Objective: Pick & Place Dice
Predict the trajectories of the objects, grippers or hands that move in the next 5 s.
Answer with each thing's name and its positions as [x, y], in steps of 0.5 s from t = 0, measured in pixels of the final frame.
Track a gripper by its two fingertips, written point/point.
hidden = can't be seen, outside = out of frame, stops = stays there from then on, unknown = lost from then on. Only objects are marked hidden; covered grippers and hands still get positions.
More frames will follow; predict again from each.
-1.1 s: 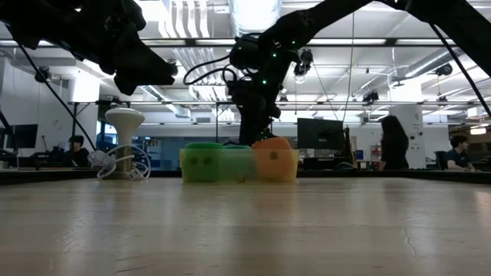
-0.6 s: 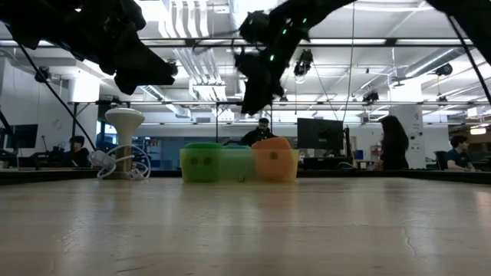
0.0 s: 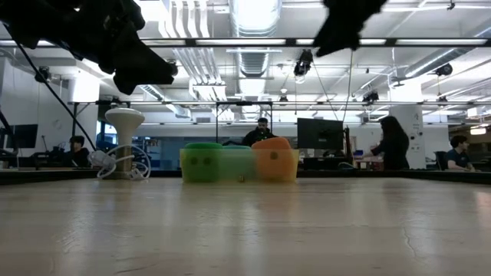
robot's left gripper: [173, 81]/[172, 71] [175, 77]/[174, 67] [175, 78]/[174, 68] [178, 70]/[176, 61] [148, 61]/[145, 51] [132, 83]/[127, 73] [130, 94]/[124, 86] stops
robot's right gripper: [309, 48]/[313, 57] [377, 25]/[373, 42] [396, 48]/[386, 65] [399, 52]/[386, 71] [398, 66]/[385, 83] [402, 61]/[387, 78] [410, 53]/[391, 72] [410, 57]/[390, 73] [407, 67]/[388, 82] stops

